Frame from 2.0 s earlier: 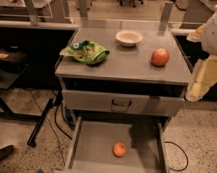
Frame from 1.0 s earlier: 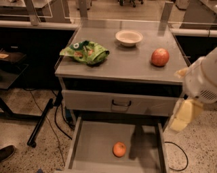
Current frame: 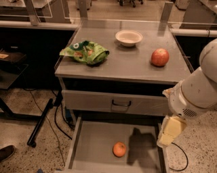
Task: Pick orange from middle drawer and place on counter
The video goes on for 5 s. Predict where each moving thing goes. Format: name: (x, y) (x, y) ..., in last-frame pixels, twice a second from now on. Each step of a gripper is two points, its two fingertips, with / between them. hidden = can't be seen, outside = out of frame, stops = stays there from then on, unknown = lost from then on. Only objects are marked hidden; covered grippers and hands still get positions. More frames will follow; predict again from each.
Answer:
robot gripper with yellow fingers: (160, 145)/(163, 93) (148, 154)/(151, 106) (139, 156)/(145, 114) (140, 159)/(146, 117) (136, 165)/(143, 126) (135, 166)/(143, 130) (134, 171)/(141, 135) (132, 171)/(140, 135) (127, 169)/(138, 137) (124, 167)/(136, 135) (121, 165)/(134, 134)

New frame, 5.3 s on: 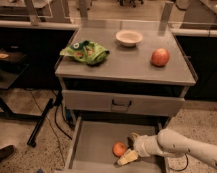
orange: (119, 149) (119, 149) (119, 149) (119, 149) (119, 149) (118, 151) (117, 151) (117, 150) (118, 147) (119, 143) (119, 139)
robot gripper with yellow fingers: (119, 163)/(132, 134) (116, 165)/(128, 136) (113, 164)/(126, 137) (110, 163)/(124, 136) (108, 163)/(122, 138) (109, 157)/(117, 141) (110, 155)/(115, 143) (110, 153)/(116, 142) (110, 150)/(117, 138) (110, 146)/(118, 135) (110, 141)/(118, 131)

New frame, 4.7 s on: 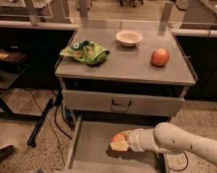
orange: (120, 142) (119, 138) (119, 133) (120, 128) (120, 128) (124, 119) (128, 111) (129, 109) (132, 103) (136, 92) (133, 87)
robot gripper with yellow fingers: (111, 145)/(118, 134) (110, 140)/(118, 129) (110, 135)/(118, 125) (110, 130)/(119, 120) (110, 130)/(119, 120) (114, 121)/(123, 110) (117, 114)/(126, 103) (117, 112)/(127, 101) (120, 105)/(130, 94) (123, 95)/(134, 82) (120, 89)/(131, 77)

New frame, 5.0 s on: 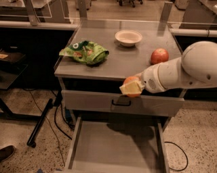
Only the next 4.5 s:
orange: (133, 87) (129, 80) (126, 73) (123, 67) (122, 65) (120, 66) stops
robot gripper with yellow fingers: (120, 89)/(131, 77) (118, 82)/(128, 71) (115, 75)/(125, 64) (112, 69)/(122, 58) (111, 68)/(120, 57) (109, 68)/(119, 57) (109, 68)/(118, 57) (109, 68)/(119, 57) stops

